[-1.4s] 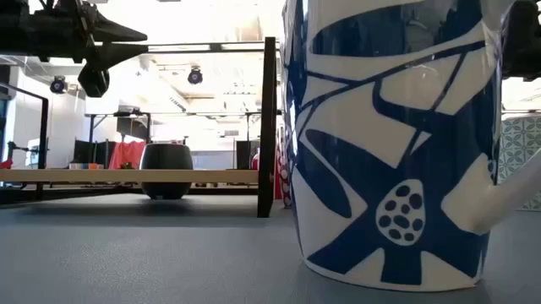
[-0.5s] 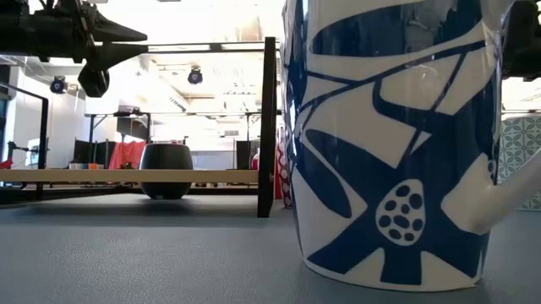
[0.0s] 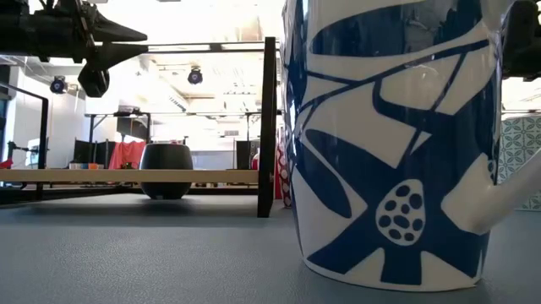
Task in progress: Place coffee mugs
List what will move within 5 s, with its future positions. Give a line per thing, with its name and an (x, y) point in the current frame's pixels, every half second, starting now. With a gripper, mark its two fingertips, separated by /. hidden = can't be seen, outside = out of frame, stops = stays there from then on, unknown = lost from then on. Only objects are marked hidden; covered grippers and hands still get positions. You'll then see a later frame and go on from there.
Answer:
robot's left gripper: (148, 47)/(147, 39) (148, 47)/(147, 39) (148, 47)/(147, 39) (148, 47)/(147, 39) (148, 47)/(147, 39) (148, 47)/(147, 39) (149, 52)/(149, 45) (166, 66)/(166, 59) (169, 101)/(172, 97) (169, 133)/(176, 131) (173, 138)/(181, 136)

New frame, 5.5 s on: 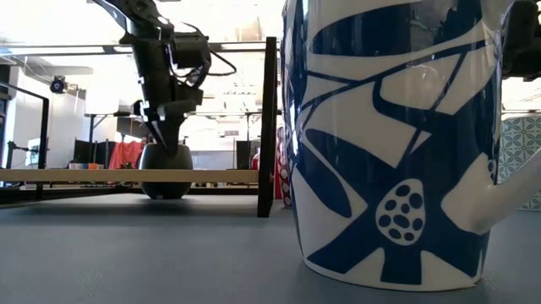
black rounded mug: (166, 171) (159, 164) (147, 145) (113, 128) (89, 130) (69, 133) (62, 132) (64, 132) (65, 132) (69, 131) (78, 127)
robot's left gripper: (169, 154)/(174, 155) (172, 160)/(172, 160) (156, 140)/(157, 140) (109, 114)/(108, 114) (71, 120)/(70, 120) (57, 121)/(56, 120) (63, 125)/(58, 122) (71, 119)/(68, 114) (86, 116)/(91, 112) (92, 129)/(94, 128) (77, 116)/(77, 116)

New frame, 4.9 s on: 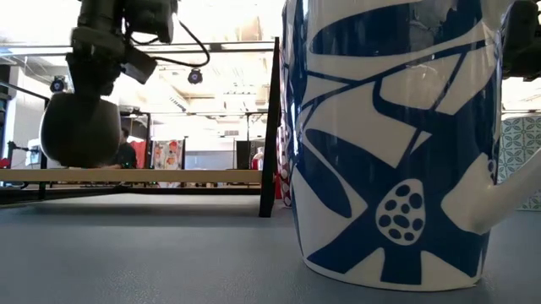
black rounded mug: (80, 130) (67, 116) (51, 128) (50, 132) stops
robot's left gripper: (85, 121)/(85, 121) (59, 105)/(58, 104) (40, 125)/(39, 124) (48, 127)/(47, 126) (54, 129)/(52, 128) (60, 126)/(56, 123) (64, 117)/(61, 114) (58, 102)/(55, 99) (78, 80)/(75, 76) (51, 70)/(43, 63) outside

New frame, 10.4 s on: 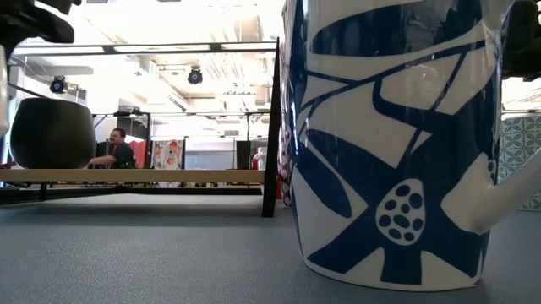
white glossy mug: (0, 91) (1, 109) (2, 124) (3, 126) (8, 128) (8, 128) (8, 128) (8, 128) (8, 128) (8, 129) (4, 130)
robot's left gripper: outside (7, 108)/(5, 108) (2, 123)/(0, 124) (2, 124)/outside (18, 123)/(12, 125) (20, 109)/(14, 111) (33, 87)/(27, 86) (12, 86)/(8, 85) (9, 94)/(9, 94) stops

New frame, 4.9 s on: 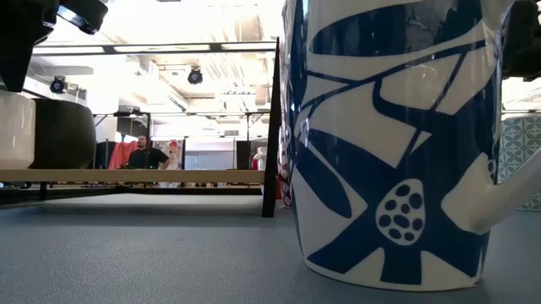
robot's left gripper: (11, 92)/(12, 92) (2, 91)/(2, 92) outside outside outside outside outside (54, 52)/(54, 49) (96, 17)/(95, 12) outside outside
robot's right gripper: (432, 68)/(431, 71) (432, 68)/(431, 71) (432, 68)/(431, 71) (432, 68)/(431, 71) (432, 68)/(431, 71) (432, 68)/(431, 71) (432, 68)/(431, 71) (432, 68)/(431, 70) (432, 68)/(431, 70) (432, 68)/(431, 71) (439, 38)/(437, 43)

